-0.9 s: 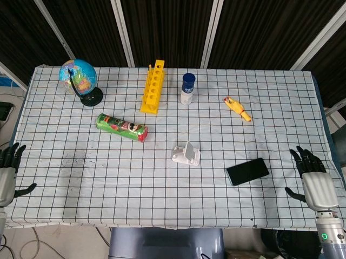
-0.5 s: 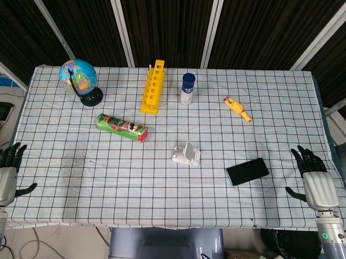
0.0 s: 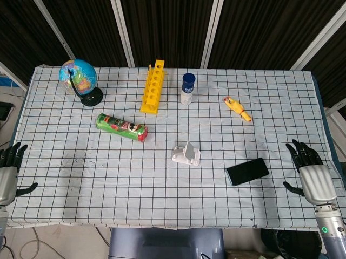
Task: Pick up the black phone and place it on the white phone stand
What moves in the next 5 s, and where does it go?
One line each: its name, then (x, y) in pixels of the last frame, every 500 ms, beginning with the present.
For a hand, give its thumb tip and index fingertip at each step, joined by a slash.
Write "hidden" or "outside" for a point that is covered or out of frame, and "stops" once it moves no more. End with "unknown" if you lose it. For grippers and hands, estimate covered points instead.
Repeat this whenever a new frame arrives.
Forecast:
black phone: (248, 172) (248, 172) (248, 172) (248, 172) (248, 172) (248, 172) (248, 172) (248, 172) (248, 171) (246, 166) (241, 155)
right robot hand: (284, 182)/(287, 144) (271, 179)/(259, 150) (254, 186)/(238, 160) (251, 185)/(238, 162) (248, 184)/(237, 161) (248, 183)/(237, 161) (248, 182)/(237, 161) (248, 182)/(237, 162) (247, 182)/(238, 160) (242, 177)/(238, 155) (236, 165)/(238, 144)

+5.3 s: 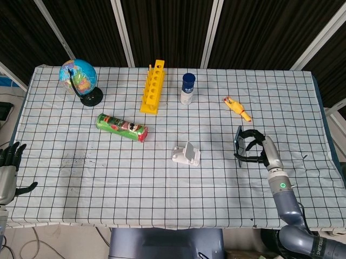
black phone: (240, 146) (224, 144) (207, 142) (195, 142) (193, 144) (192, 146) (192, 147) (191, 149) stops
right robot hand: (235, 155)/(240, 134) (220, 153)/(227, 132) (202, 152)/(209, 131) (191, 151)/(197, 131) (189, 154)/(195, 133) (188, 155)/(194, 134) (188, 156)/(194, 135) (186, 159)/(191, 138) (186, 161)/(192, 137) (185, 162)/(195, 132) (187, 164)/(201, 129)

